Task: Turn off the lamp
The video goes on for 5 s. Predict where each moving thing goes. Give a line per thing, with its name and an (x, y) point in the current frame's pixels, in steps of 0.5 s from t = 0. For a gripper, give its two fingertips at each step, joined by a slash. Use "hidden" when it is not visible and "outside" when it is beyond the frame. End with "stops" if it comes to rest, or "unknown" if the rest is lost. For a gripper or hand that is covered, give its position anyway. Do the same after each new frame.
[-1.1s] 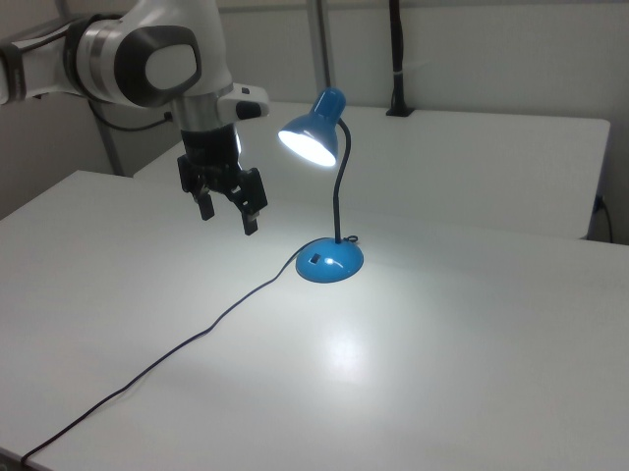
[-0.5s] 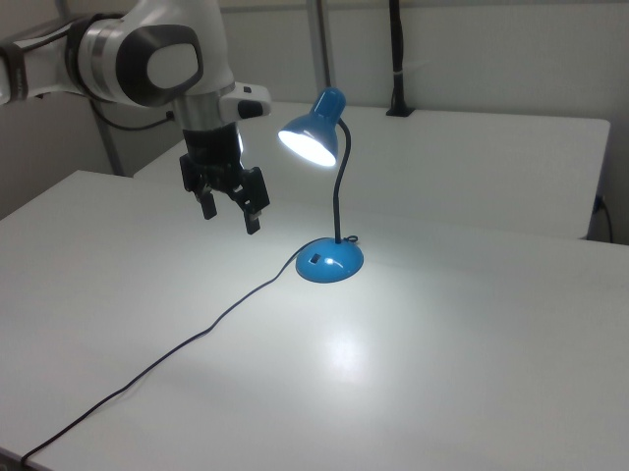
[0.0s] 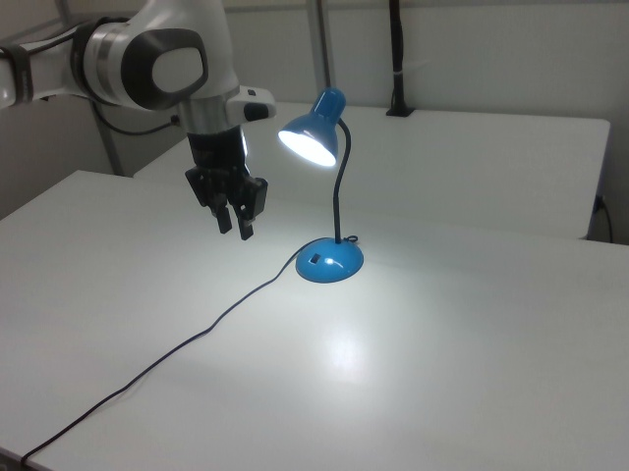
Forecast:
gripper: (248, 236)/(228, 230) (275, 238)/(274, 238) (296, 247)/(296, 247) (305, 263)/(304, 263) (313, 258)/(312, 258) (310, 259)/(309, 258) stops

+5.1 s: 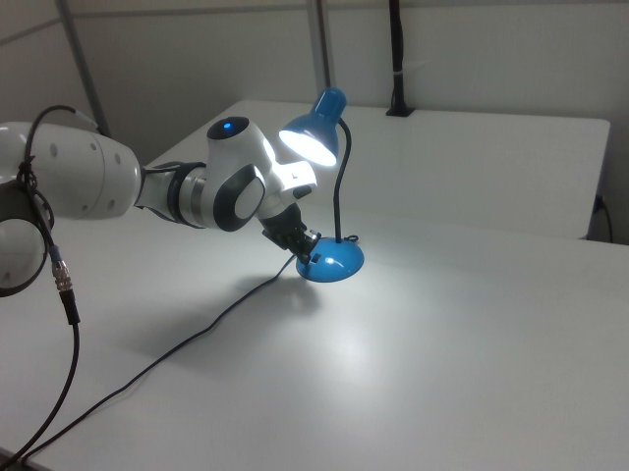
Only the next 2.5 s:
gripper: (307, 261)/(307, 261) (309, 265)/(308, 265) (312, 258)/(312, 258) (312, 262)/(312, 262) (311, 263)/(311, 263) (287, 262)/(274, 258)

